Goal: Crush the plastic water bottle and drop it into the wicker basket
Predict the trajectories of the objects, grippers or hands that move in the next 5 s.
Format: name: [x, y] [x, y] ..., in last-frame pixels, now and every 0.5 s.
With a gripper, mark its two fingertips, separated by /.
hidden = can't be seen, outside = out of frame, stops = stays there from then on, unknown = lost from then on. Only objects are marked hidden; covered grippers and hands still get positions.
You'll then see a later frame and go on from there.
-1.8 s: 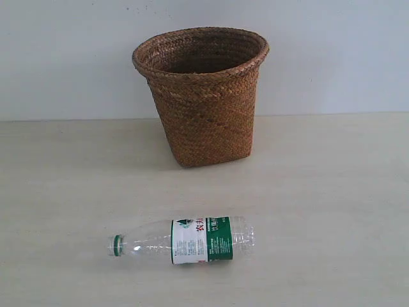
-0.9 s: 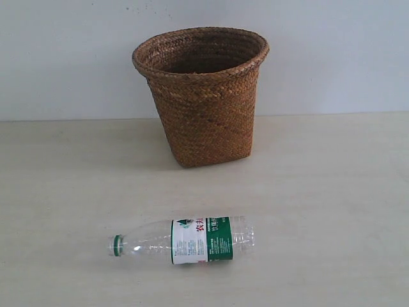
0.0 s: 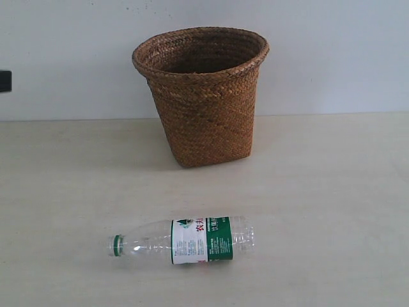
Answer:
robot's left gripper: outside [75, 158]/[77, 160] [103, 219]/[103, 222] [128, 221]/[114, 269] [131, 232]/[121, 275] [130, 243]/[126, 265] [133, 243]/[129, 264] [133, 245]/[129, 266] [134, 245]/[130, 266] [134, 244]/[131, 265] [134, 242]/[132, 262]
robot's right gripper: outside [350, 108]/[351, 107] [263, 155]/[263, 155] [236, 187]/[236, 186] [233, 187]/[233, 187] [219, 181]/[220, 181] [177, 213]/[178, 212] [176, 226]/[177, 226] [174, 213]/[174, 213] [177, 231]/[177, 231] [184, 234]/[184, 234]

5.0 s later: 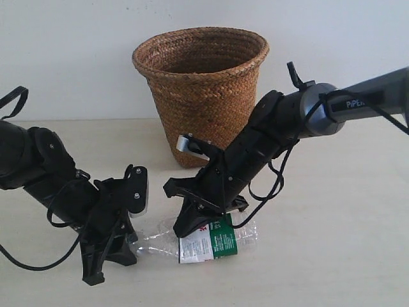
clear plastic water bottle: [192, 240] [194, 242] [196, 244] [198, 245] [197, 239] [195, 236] [194, 239] [195, 238] [199, 222] [203, 180] [205, 90]
robot's left gripper: [134, 242]/[132, 262] [136, 241]/[134, 262] [139, 241]/[138, 261] [141, 242]/[140, 263] [142, 243]/[141, 263] [138, 238]/[137, 258] [138, 239]/[137, 259] [138, 239]/[137, 259] [138, 237]/[137, 257] [138, 211]/[137, 232] [142, 128]/[141, 149]
robot's right gripper: [184, 234]/[184, 234] [190, 242]/[190, 242] [197, 245]/[197, 245] [202, 246]/[202, 246] [209, 230]/[209, 230] [215, 208]/[215, 208] [218, 244]/[218, 244] [215, 234]/[215, 234] [250, 189]/[250, 188] [397, 164]/[397, 163] [368, 137]/[369, 136]

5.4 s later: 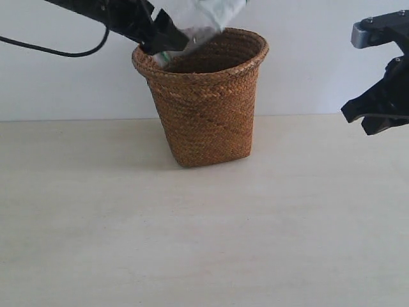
robot's left gripper: [156, 14]/[186, 43] [125, 53]/[128, 57] [3, 74]/[6, 75] outside outside outside outside outside outside outside outside
robot's right gripper: [365, 130]/[366, 129] [370, 133]/[371, 133] outside outside outside outside outside outside stops

